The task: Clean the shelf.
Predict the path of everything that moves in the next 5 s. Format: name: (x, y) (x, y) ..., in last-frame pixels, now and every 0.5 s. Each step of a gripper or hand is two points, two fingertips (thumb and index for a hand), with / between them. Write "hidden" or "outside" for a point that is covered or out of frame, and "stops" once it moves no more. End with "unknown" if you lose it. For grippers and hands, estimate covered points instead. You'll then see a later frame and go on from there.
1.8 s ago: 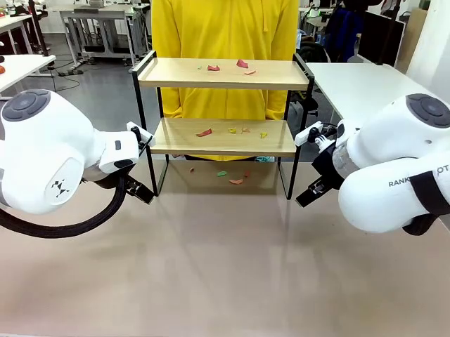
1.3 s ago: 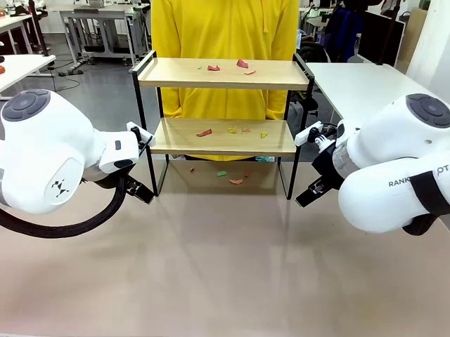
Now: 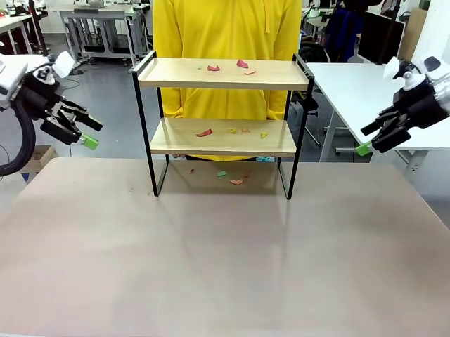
turquoise microfiber duster: (265, 160) (265, 160) (265, 160) (265, 160) (265, 160) (265, 160) (265, 160) (271, 152) (301, 109) (330, 66) (337, 66)
person's hand: outside outside outside outside outside outside outside outside outside (328, 45)/(330, 62) (333, 53)/(336, 69)
robot's left gripper: (96, 148)/(101, 131) (100, 149)/(106, 129) (100, 146)/(105, 127) (105, 137)/(115, 124) (84, 145)/(100, 128) (79, 137)/(92, 118) stops
robot's right gripper: (361, 135)/(355, 151) (359, 138)/(354, 154) (358, 129)/(354, 143) (359, 112)/(359, 123) (364, 122)/(371, 134) (369, 118)/(379, 130) stops

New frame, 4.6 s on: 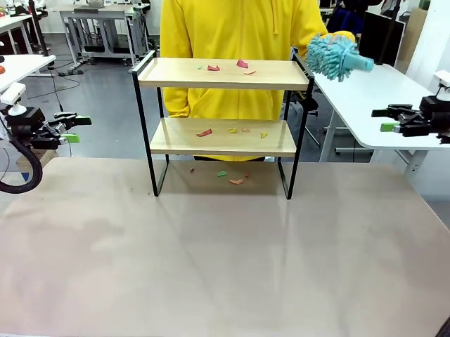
turquoise microfiber duster: (336, 58) (338, 66) (337, 67) (332, 66) (330, 66) stops
person's hand: (328, 45)/(330, 62) (333, 54)/(336, 69) (331, 55)/(335, 70) (326, 54)/(330, 70) (325, 55)/(329, 70) stops
robot's right gripper: (371, 115)/(380, 126) (371, 115)/(380, 126) (371, 115)/(380, 126) (371, 115)/(380, 127) (395, 91)/(394, 97) (395, 50)/(382, 56) (397, 53)/(384, 59) (395, 42)/(372, 48) (368, 68)/(340, 68) (369, 83)/(338, 84) (357, 96)/(343, 97)

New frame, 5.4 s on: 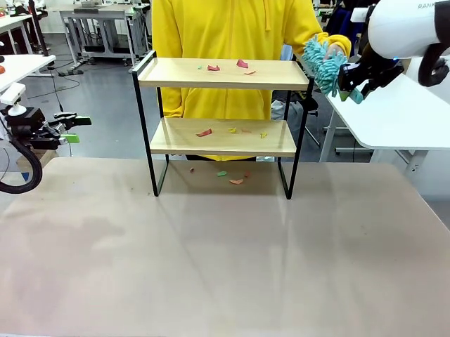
turquoise microfiber duster: (330, 69) (333, 71) (335, 72) (335, 73) (339, 75) (360, 90) (392, 131) (375, 179) (349, 207) (337, 214) (335, 214)
person's hand: (326, 58)/(330, 72) (335, 56)/(341, 68) (332, 71)/(340, 81) (295, 139)/(300, 147) outside outside outside outside outside outside outside
robot's right gripper: (353, 100)/(348, 100) (356, 99)/(351, 99) (358, 100)/(353, 101) (358, 101)/(353, 101) (358, 101)/(353, 101) (393, 108)/(388, 109) outside/(449, 136) outside (434, 169)/(437, 172) (407, 180)/(409, 183) (409, 179)/(412, 183)

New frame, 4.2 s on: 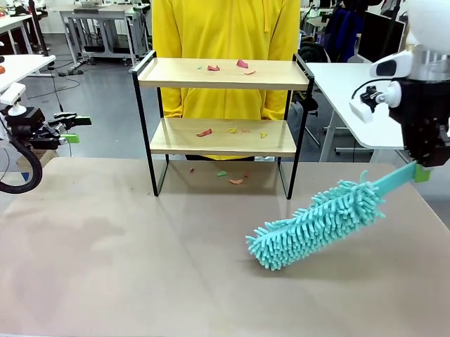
turquoise microfiber duster: (337, 214) (336, 214) (334, 214) (333, 214) (333, 214) (333, 214) (333, 214) (333, 214) (312, 194) (259, 122) (207, 51)
robot's right gripper: (421, 176)/(424, 179) (408, 180)/(411, 183) (410, 180)/(412, 183) (410, 180)/(413, 183) (410, 180)/(413, 183) (410, 180)/(413, 183) (410, 180)/(413, 183) (410, 180)/(413, 183) (397, 173)/(399, 176) (345, 124)/(346, 126) (262, 66)/(257, 66)

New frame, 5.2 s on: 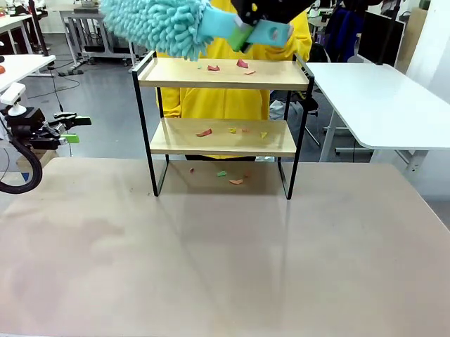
turquoise microfiber duster: (186, 22) (171, 21) (156, 19) (141, 17) (142, 32) (144, 45) (148, 53) (162, 54) (214, 56) (283, 60) (298, 60)
curled red paper scrap: (213, 68) (213, 68) (213, 68) (213, 68) (213, 68) (213, 68) (213, 68) (213, 68) (240, 69) hidden (282, 190)
wide red paper scrap: (242, 64) (242, 64) (242, 64) (242, 64) (242, 64) (242, 64) (242, 64) (242, 64) (252, 66) hidden (283, 143)
thin orange paper scrap: (250, 72) (250, 72) (250, 72) (250, 72) (250, 72) (250, 72) (250, 72) (250, 72) (255, 72) hidden (279, 139)
robot's right gripper: (240, 49)/(234, 48) (233, 49)/(227, 47) (194, 31)/(186, 29) (142, 29)/(134, 26) (128, 46)/(121, 44) (135, 64)/(129, 62) (142, 76)/(135, 74) (143, 77)/(137, 76) (197, 78)/(191, 77) (279, 97)/(273, 96) (309, 99)/(302, 98)

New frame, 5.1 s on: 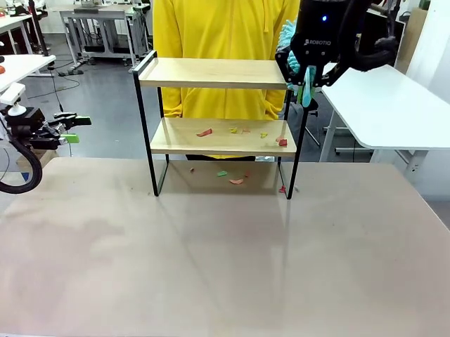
turquoise microfiber duster: (298, 60) (276, 52) (264, 87) (252, 122) (280, 190) (303, 216) (312, 228) stops
robot's right gripper: (307, 102)/(300, 101) (296, 86)/(290, 86) (284, 97)/(279, 97) (317, 144)/(314, 146) (349, 202)/(347, 205) (383, 232)/(382, 235) stops

